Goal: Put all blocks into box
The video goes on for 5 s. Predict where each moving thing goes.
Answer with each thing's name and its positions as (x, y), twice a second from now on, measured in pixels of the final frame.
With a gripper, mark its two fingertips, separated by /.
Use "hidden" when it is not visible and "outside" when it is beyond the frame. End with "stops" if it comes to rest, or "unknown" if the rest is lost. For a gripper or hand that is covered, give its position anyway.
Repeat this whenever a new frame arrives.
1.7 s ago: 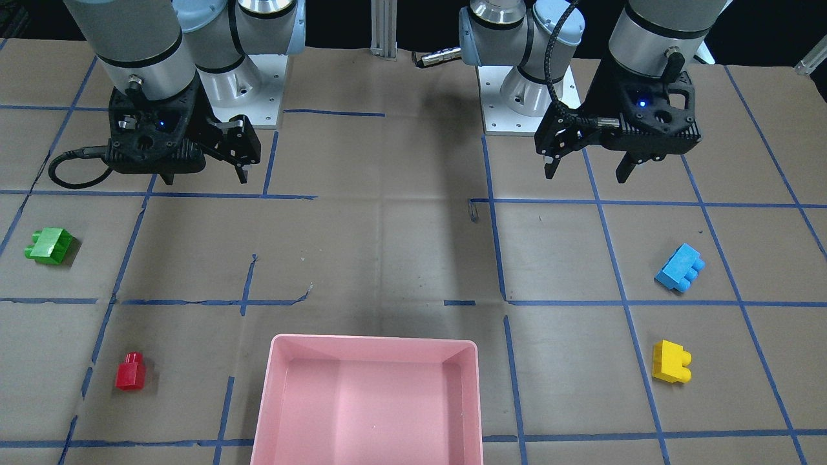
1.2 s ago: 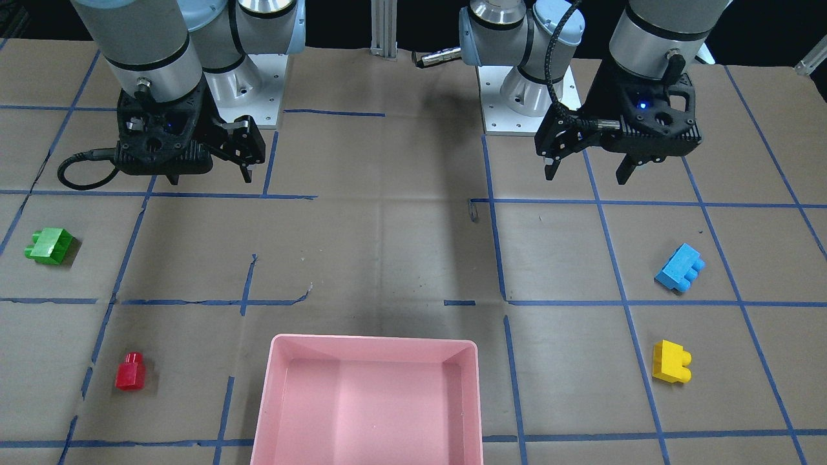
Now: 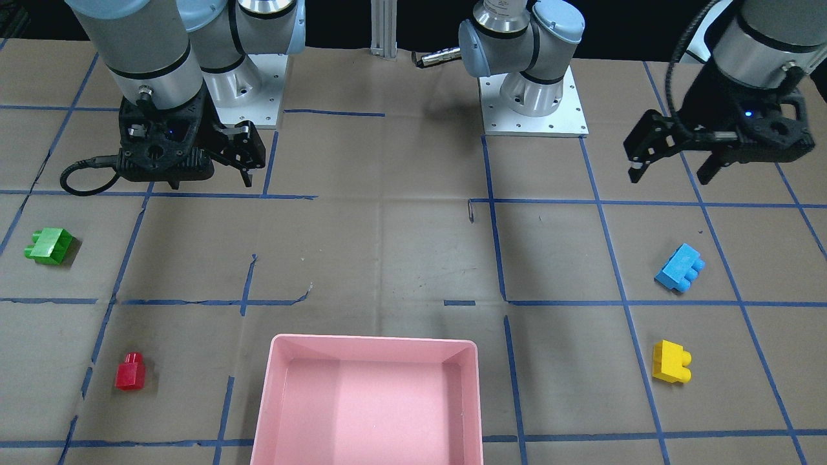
green block: (49, 245) (49, 245) (49, 245) (49, 245) (49, 245) (49, 245) (49, 245) (43, 243) (32, 240) (21, 236) (65, 251)
blue block: (680, 267) (680, 267) (680, 267) (680, 267) (680, 267) (680, 267) (680, 267) (683, 267) (689, 267) (696, 267) (721, 269)
robot's left gripper: (694, 182)/(631, 180) (768, 176)/(712, 170) (779, 178)/(728, 161) (759, 203)/(712, 170) (746, 234)/(704, 196) (732, 270)/(693, 237) (706, 283)/(669, 253) (688, 285)/(655, 256) (690, 279)/(662, 255) (687, 272)/(682, 268) (712, 275)/(709, 273)
robot's right gripper: (247, 182)/(180, 183) (248, 182)/(183, 184) (191, 189)/(124, 189) (65, 194)/outside (35, 220)/outside (47, 237)/outside (58, 242)/(9, 238) (68, 245)/(21, 242) (68, 248)/(30, 246) (51, 245)/(19, 243) (32, 246)/outside

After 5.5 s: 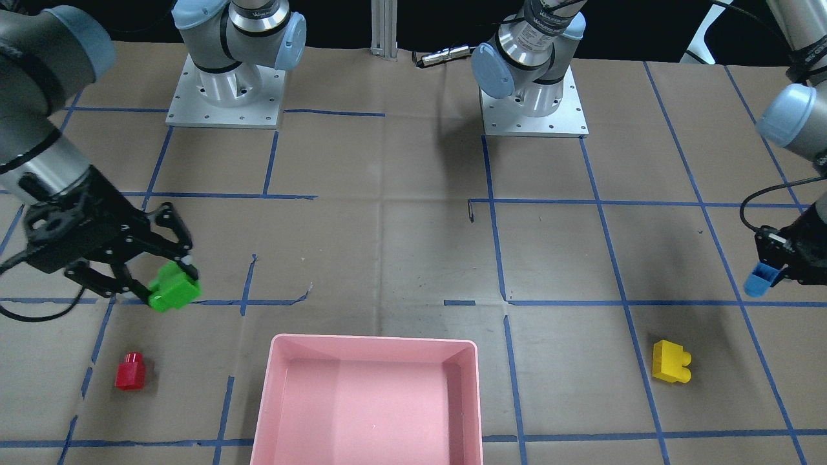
green block: (173, 287) (267, 357) (360, 427) (399, 457) stops
red block: (131, 372) (131, 372) (131, 372) (131, 372) (131, 372) (131, 372) (131, 372) (129, 372) (125, 372) (117, 363) (199, 367)
blue block: (766, 274) (729, 281) (692, 288) (608, 317) (514, 356) (475, 380) (436, 404) (416, 414) stops
robot's left gripper: (769, 283)/(764, 280) (791, 288)/(786, 286) (716, 295)/(711, 295) (619, 317)/(614, 318) (503, 368)/(497, 369) (436, 407)/(428, 409) (451, 403)/(399, 412) (532, 371)/(467, 381) (668, 322)/(603, 319) (762, 293)/(703, 276) (770, 324)/(713, 302)
robot's right gripper: (194, 281)/(156, 303) (345, 340)/(312, 369) (395, 367)/(351, 412) (364, 354)/(312, 399) (159, 318)/(90, 336) (130, 317)/(68, 326) (151, 351)/(96, 358) (147, 369)/(94, 374) (141, 373)/(111, 374) (122, 364)/(101, 364) (208, 351)/(182, 359)

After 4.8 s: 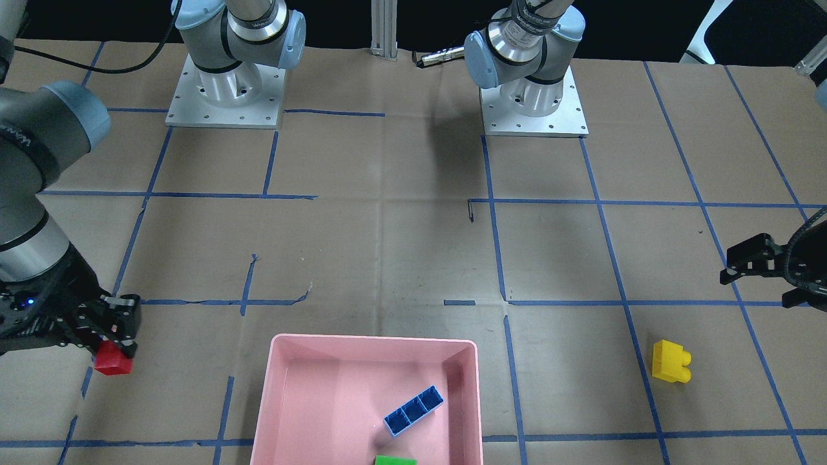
red block: (112, 357) (308, 381) (362, 398) (336, 405) (317, 396) (309, 393) stops
yellow block: (671, 362) (671, 362) (671, 362) (670, 362) (669, 363) (680, 367) (702, 374) (747, 350) (694, 361) (534, 411) (475, 427)
robot's left gripper: (778, 303)/(720, 282) (746, 349)/(692, 327) (713, 371)/(664, 350) (693, 368)/(648, 350) (680, 363)/(649, 350) (677, 364)/(666, 360) (699, 370)/(694, 368) (762, 344)/(755, 342) (710, 343)/(703, 342) (533, 392)/(527, 393) (438, 434)/(431, 436)
robot's right gripper: (137, 355)/(113, 357) (332, 359)/(307, 374) (407, 393)/(378, 412) (382, 389)/(321, 427) (313, 307)/(251, 333) (245, 189)/(171, 198) (263, 121)/(195, 125) (273, 129)/(214, 133) stops

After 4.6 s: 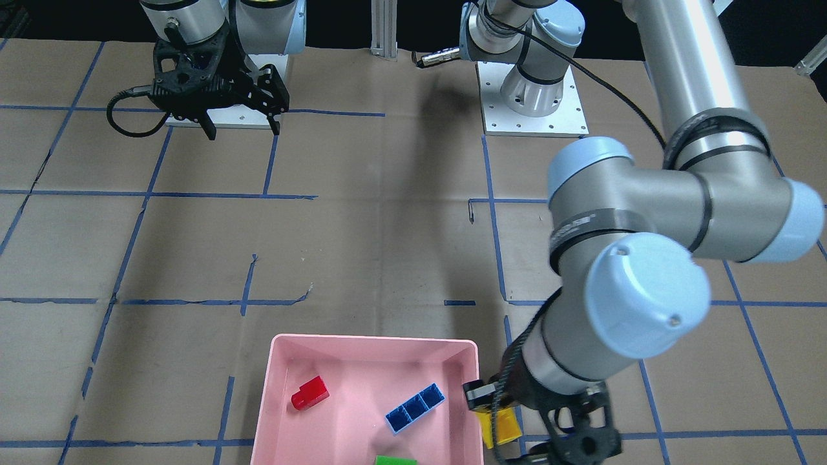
yellow block: (499, 422) (468, 429) (438, 435) stops
robot's left gripper: (500, 403)/(494, 405) (434, 437)/(423, 440) (452, 425)/(400, 440) (541, 358)/(477, 367) (628, 269)/(564, 267) (622, 226)/(557, 224) (593, 213)/(528, 208) (614, 211)/(547, 207) (614, 206)/(547, 202) (610, 198)/(544, 194) (609, 194)/(543, 189)
robot's right gripper: (275, 132)/(217, 136) (275, 133)/(217, 136) (268, 139)/(211, 140) (264, 144)/(207, 144) (257, 145)/(197, 145) stops

